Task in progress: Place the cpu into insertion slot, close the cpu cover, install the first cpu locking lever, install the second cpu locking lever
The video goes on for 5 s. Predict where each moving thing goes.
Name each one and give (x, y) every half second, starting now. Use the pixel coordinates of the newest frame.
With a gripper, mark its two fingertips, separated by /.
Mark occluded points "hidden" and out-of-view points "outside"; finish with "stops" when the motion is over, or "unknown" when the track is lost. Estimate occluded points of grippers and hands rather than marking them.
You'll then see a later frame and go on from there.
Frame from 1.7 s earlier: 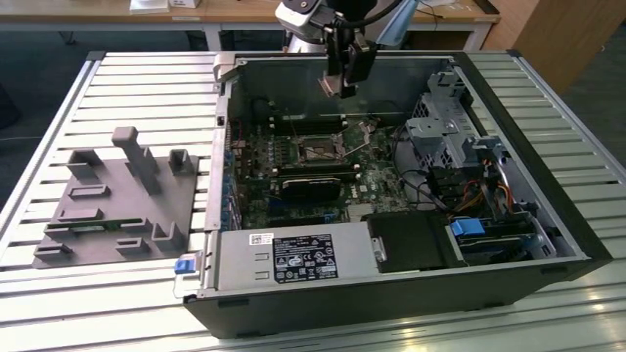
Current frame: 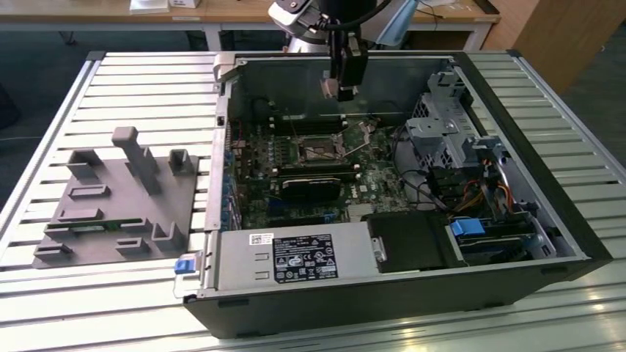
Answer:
silver square CPU: (335, 87) (335, 89) (335, 91) (335, 93) (334, 95) (334, 97) (334, 99) (333, 100) stops
gripper: (347, 124)/(340, 104) (346, 126)/(339, 106) (346, 128)/(339, 107) (346, 129)/(339, 109) (346, 131)/(339, 111) (346, 132)/(339, 112) (345, 134)/(339, 114) (345, 135)/(339, 115) stops

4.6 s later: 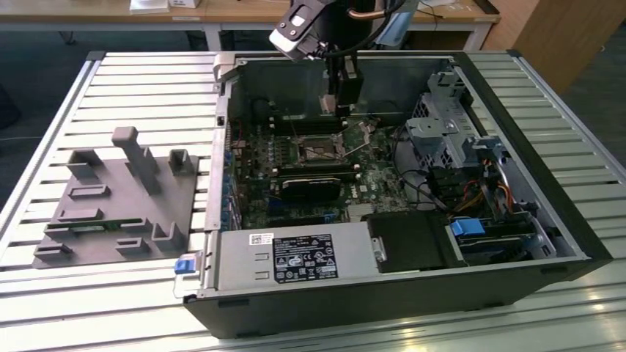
silver square CPU: (333, 104) (333, 106) (332, 108) (332, 110) (332, 111) (331, 113) (331, 115) (331, 117) stops
gripper: (345, 138)/(339, 118) (345, 140)/(338, 120) (345, 142)/(338, 122) (344, 143)/(338, 124) (344, 145)/(338, 125) (344, 147)/(338, 127) (344, 149)/(337, 129) (344, 150)/(337, 130) stops

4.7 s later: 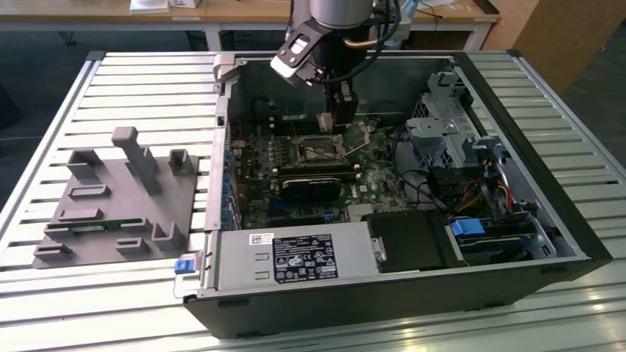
silver square CPU: (330, 121) (330, 123) (330, 124) (330, 126) (329, 127) (329, 129) (329, 130) (329, 132) (328, 134) stops
gripper: (343, 154)/(337, 134) (343, 155)/(337, 136) (343, 157)/(337, 137) (342, 158)/(336, 138) (342, 159)/(336, 140) (342, 160)/(336, 141) (342, 162)/(336, 142) (342, 163)/(336, 144) stops

